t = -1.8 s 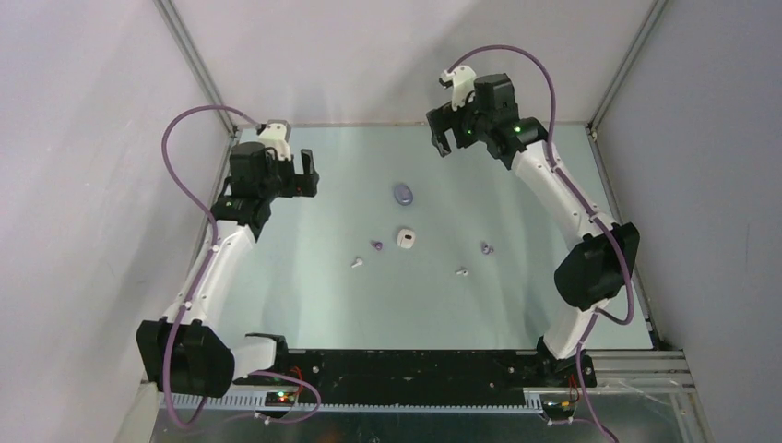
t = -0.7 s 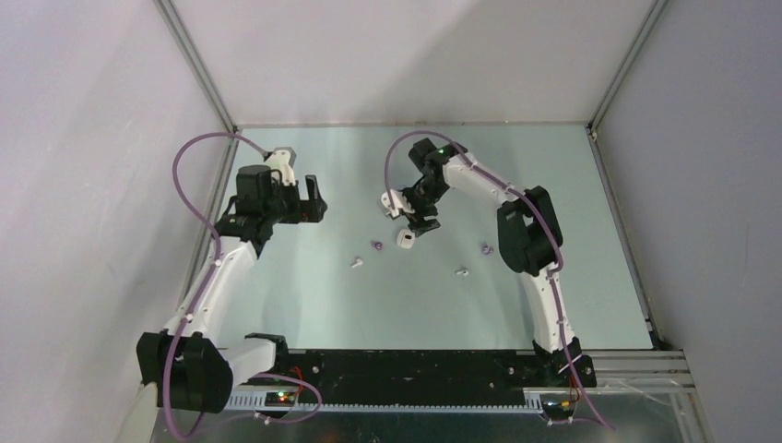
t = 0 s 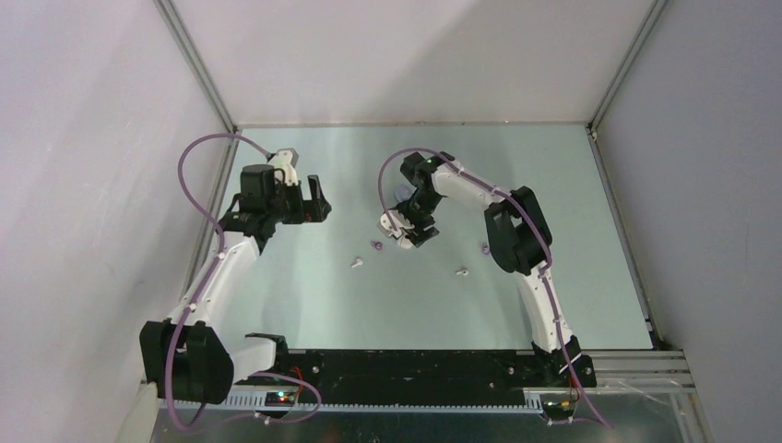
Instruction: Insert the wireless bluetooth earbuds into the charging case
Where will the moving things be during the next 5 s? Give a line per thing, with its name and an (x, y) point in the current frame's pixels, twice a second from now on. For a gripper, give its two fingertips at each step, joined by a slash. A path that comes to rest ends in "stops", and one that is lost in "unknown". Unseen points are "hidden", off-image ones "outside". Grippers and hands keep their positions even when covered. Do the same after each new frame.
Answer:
white charging case: (406, 239) (409, 242) (411, 245) hidden hidden hidden hidden (400, 165) (392, 170) stops
robot's left gripper: (298, 208)/(329, 207) (300, 207)/(331, 206) (304, 203)/(334, 202) (312, 204)/(340, 201) (367, 148)/(388, 159) (390, 150)/(404, 162) (405, 155)/(406, 157) (399, 165)/(400, 166) (389, 171)/(389, 174) (391, 173)/(391, 176) (379, 162)/(387, 188)
robot's right gripper: (417, 246)/(400, 230) (416, 252)/(401, 237) (420, 253)/(409, 238) (418, 253)/(415, 240) (410, 173)/(414, 153) (401, 166)/(406, 147) (399, 168)/(403, 149) (418, 178)/(427, 143) (401, 189)/(402, 165) (392, 181)/(392, 170) (396, 177)/(396, 172)

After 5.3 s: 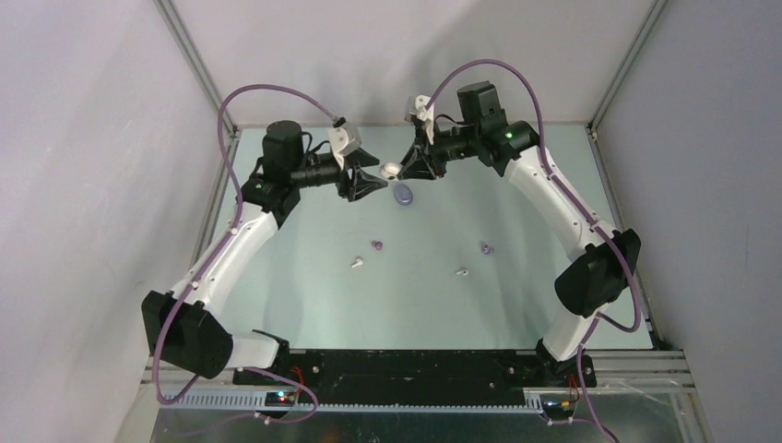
white charging case: (391, 170) (390, 166) (391, 162) (394, 159) (400, 152) (402, 148) (401, 148) (400, 148) (399, 153) (399, 159) (400, 160)
robot's left gripper: (381, 163)/(388, 182) (388, 168)/(392, 180) (391, 169)/(393, 176) (395, 166)/(397, 172) (400, 158)/(401, 164) (401, 155)/(402, 160) (401, 155)/(402, 160) (401, 155)/(401, 160) (399, 154)/(401, 162) (390, 158)/(396, 176) (391, 157)/(397, 177)
robot's right gripper: (398, 174)/(399, 169) (395, 170)/(396, 165) (396, 171)/(397, 165) (405, 154)/(409, 145) (416, 144)/(426, 126) (440, 132)/(451, 116) (410, 144)/(414, 135) (408, 142)/(409, 137) (407, 140)/(407, 140) (404, 147)/(404, 147) (404, 148)/(404, 148)

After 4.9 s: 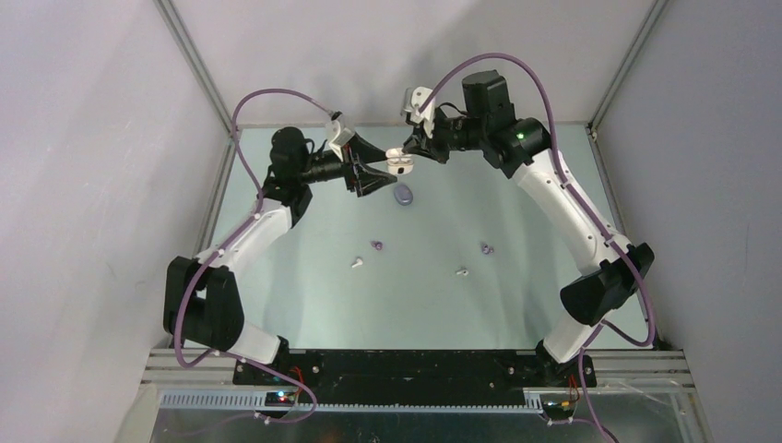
white charging case: (400, 160) (399, 160) (397, 158) (397, 157) (398, 157) (400, 154) (400, 154) (397, 156) (391, 160) (380, 163) (371, 167)
robot's left gripper: (391, 157)/(397, 177) (393, 160)/(397, 175) (396, 164)/(397, 170) (396, 160)/(399, 170) (398, 159)/(400, 168) (400, 158)/(402, 165) (400, 158)/(402, 165) (401, 159)/(402, 164) (392, 164)/(393, 169) (378, 170)/(381, 175) (372, 175)/(375, 179)
robot's right gripper: (403, 148)/(403, 147) (404, 145)/(404, 145) (402, 145)/(402, 144) (402, 145)/(402, 144) (403, 144)/(403, 144) (404, 142)/(404, 142) (404, 141)/(404, 141) (402, 149)/(407, 135) (447, 176)/(454, 163) (468, 261)/(472, 256) (472, 268)/(475, 259)

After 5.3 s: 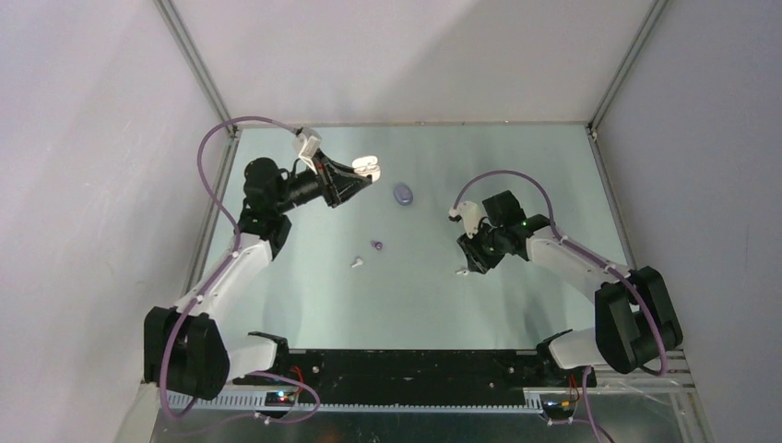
white charging case: (365, 169) (364, 171) (363, 174) (363, 176) (363, 180) (362, 182) (362, 182) (367, 173) (377, 155) (385, 140) (386, 137)
white earbud: (462, 272) (462, 272) (460, 266) (458, 261) (458, 261) (458, 261) (458, 261) (452, 228) (440, 169) (412, 132) (393, 132)
robot's left gripper: (367, 175)/(370, 178) (365, 179)/(368, 183) (364, 180)/(368, 184) (364, 182)/(368, 186) (363, 186)/(367, 189) (362, 188)/(366, 191) (362, 188)/(366, 191) (361, 188)/(365, 191) (374, 170)/(377, 174) (389, 145)/(392, 150) (392, 146)/(394, 152)
robot's right gripper: (470, 268)/(476, 261) (469, 279)/(475, 271) (464, 263)/(466, 259) (462, 253)/(467, 247) (453, 252)/(461, 248) (456, 257)/(462, 255) (457, 258)/(460, 257) (458, 256)/(458, 256) (452, 188)/(452, 188) (412, 118)/(412, 118) (392, 120)/(392, 120)

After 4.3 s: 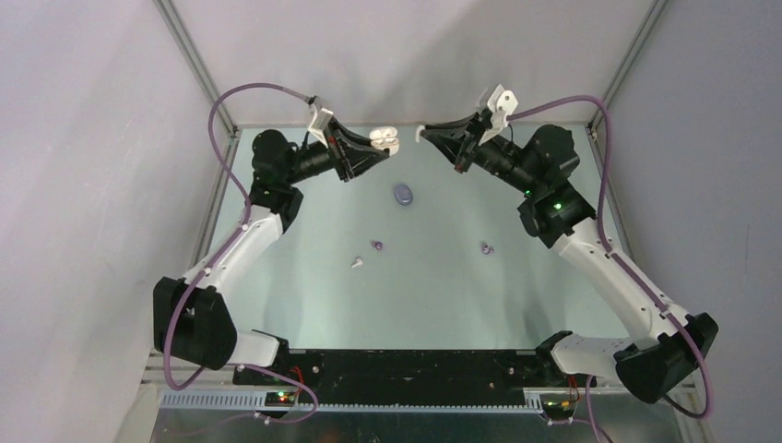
white earbud: (419, 132) (400, 132) (382, 132) stops
robot's right gripper: (425, 127)/(425, 127) (400, 116)/(400, 116) (381, 128)/(381, 128) (380, 129)/(380, 129) (381, 130)/(381, 130) (380, 132)/(380, 132) (381, 132)/(381, 132) (382, 133)/(382, 133) (382, 137)/(382, 137) (380, 143)/(385, 136) (408, 161)/(415, 147)

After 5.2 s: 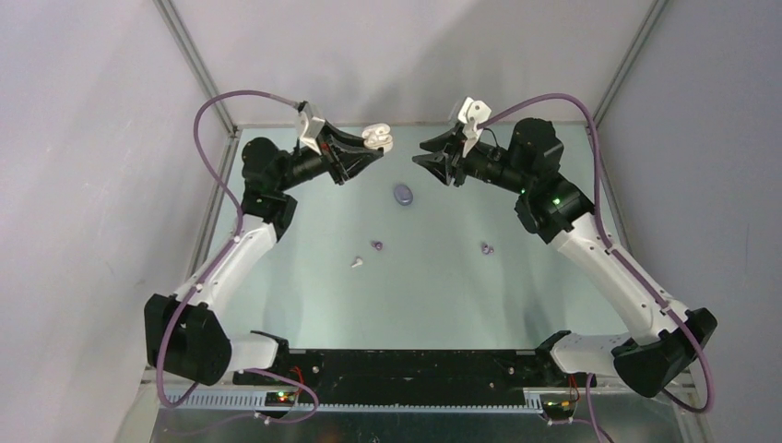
white charging case: (378, 138) (375, 150) (372, 157) (371, 158) (372, 160) (375, 160) (375, 158) (375, 156) stops
white earbud: (380, 140) (377, 151) (375, 159) hidden hidden (378, 163) (378, 160) (377, 159) stops
robot's left gripper: (379, 145)/(382, 151) (376, 158)/(378, 165) (376, 164)/(379, 171) (375, 165)/(378, 173) (376, 167)/(379, 174) (377, 167)/(380, 174) (376, 165)/(379, 171) (376, 163)/(379, 170) stops
robot's right gripper: (413, 157)/(418, 146) (385, 168)/(388, 159) (373, 156)/(377, 146) (371, 166)/(374, 158) (368, 163)/(369, 160) (375, 155)/(375, 155) (390, 145)/(390, 145) stops

